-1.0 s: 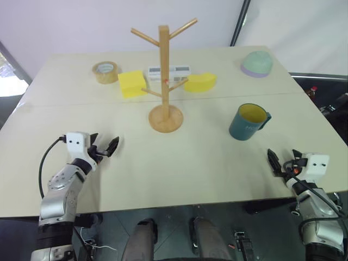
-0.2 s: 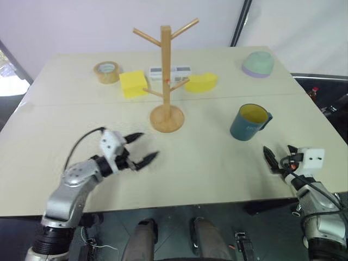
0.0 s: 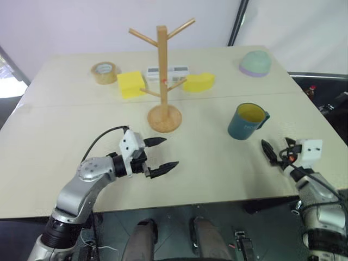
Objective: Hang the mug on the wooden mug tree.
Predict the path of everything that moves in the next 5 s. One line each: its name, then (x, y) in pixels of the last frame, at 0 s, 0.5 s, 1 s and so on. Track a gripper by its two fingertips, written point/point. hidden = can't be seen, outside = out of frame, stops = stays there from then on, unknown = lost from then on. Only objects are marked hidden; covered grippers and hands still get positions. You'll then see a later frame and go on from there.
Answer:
teal mug with yellow interior: (249, 122) (248, 121) (247, 120) (245, 118) (217, 116) (178, 112) (169, 99) (168, 99) (166, 100) (165, 101) (174, 100)
left gripper: (167, 139)/(179, 162) (171, 142)/(182, 166) (168, 143)/(180, 167) (161, 139)/(173, 161) (143, 128)/(157, 147) (130, 121)/(146, 138) (131, 122)/(147, 138) (133, 121)/(149, 138) (129, 118)/(146, 135) (113, 113)/(132, 130) (112, 114)/(130, 131)
right gripper: (262, 140)/(285, 137) (256, 126)/(278, 121) (257, 120)/(274, 114) (259, 112)/(263, 109) (227, 100)/(231, 97) (183, 92)/(185, 88) (173, 81)/(176, 77) (171, 81)/(175, 76) (170, 82)/(173, 77) (169, 84)/(172, 79) (179, 86)/(188, 68)

